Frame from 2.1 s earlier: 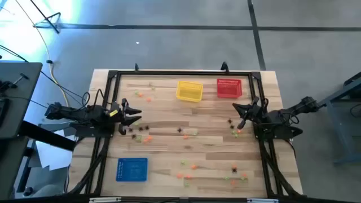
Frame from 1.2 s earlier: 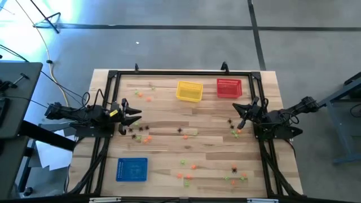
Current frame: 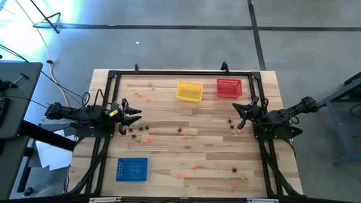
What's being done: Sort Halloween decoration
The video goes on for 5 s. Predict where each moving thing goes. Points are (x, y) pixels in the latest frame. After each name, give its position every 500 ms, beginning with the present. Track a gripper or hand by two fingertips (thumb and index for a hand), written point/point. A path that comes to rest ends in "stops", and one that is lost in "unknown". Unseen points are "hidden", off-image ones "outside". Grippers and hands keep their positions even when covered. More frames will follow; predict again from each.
robot's right gripper: (232, 104)/(232, 104) (232, 104)/(233, 104) (232, 104)/(233, 104) (232, 104)/(233, 104) (232, 104)/(233, 104) (233, 104)/(233, 104) (232, 104)/(232, 104) (233, 105)/(233, 105) (235, 109)/(235, 109) (236, 116)/(236, 116) (231, 120)/(231, 120)

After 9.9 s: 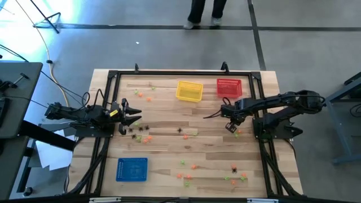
human hand: outside outside outside outside outside (207, 8)/(209, 10) (180, 10)/(183, 13) (143, 20)/(147, 23) (97, 37)/(102, 40) (62, 42)/(69, 45) (36, 57)/(42, 59)
robot's right gripper: (235, 121)/(236, 121) (232, 123)/(234, 120) (231, 123)/(234, 119) (231, 124)/(234, 120) (231, 124)/(234, 120) (232, 122)/(233, 122) (233, 117)/(233, 117) (231, 106)/(231, 106) (232, 92)/(232, 92) (231, 77)/(232, 77) (227, 87)/(228, 87)

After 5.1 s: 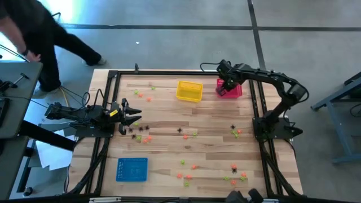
robot's right gripper: (227, 88)/(227, 88) (224, 88)/(226, 87) (225, 87)/(228, 85) (225, 92)/(228, 89) (230, 117)/(233, 114) (236, 129)/(239, 126) (236, 137)/(239, 134) (235, 139)/(238, 136) (237, 139)/(237, 139) (237, 139)/(237, 139) (221, 124)/(221, 124)

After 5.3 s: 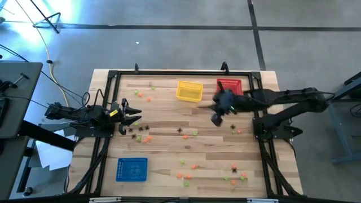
robot's right gripper: (208, 106)/(208, 106) (195, 80)/(195, 80) (192, 86)/(192, 86) (192, 90)/(192, 90) (190, 92)/(192, 90) (199, 93)/(202, 91) (220, 113)/(224, 111) (231, 130)/(235, 129) (237, 133)/(240, 132) stops

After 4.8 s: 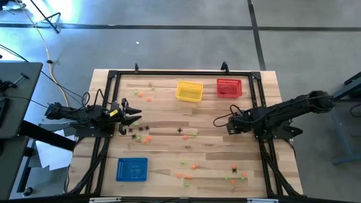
robot's left gripper: (142, 112)/(141, 116) (142, 112)/(142, 116) (142, 112)/(141, 116) (142, 112)/(141, 116) (142, 112)/(141, 117) (142, 113)/(142, 118) (140, 107)/(140, 111) (137, 103)/(136, 107) (144, 111)/(142, 116) (163, 112)/(162, 117) (179, 109)/(179, 114)
robot's right gripper: (236, 131)/(240, 130) (236, 130)/(237, 130) (235, 129)/(235, 129) (219, 120)/(219, 120) (207, 111)/(207, 111) (202, 113)/(202, 113) (202, 112)/(202, 112) stops

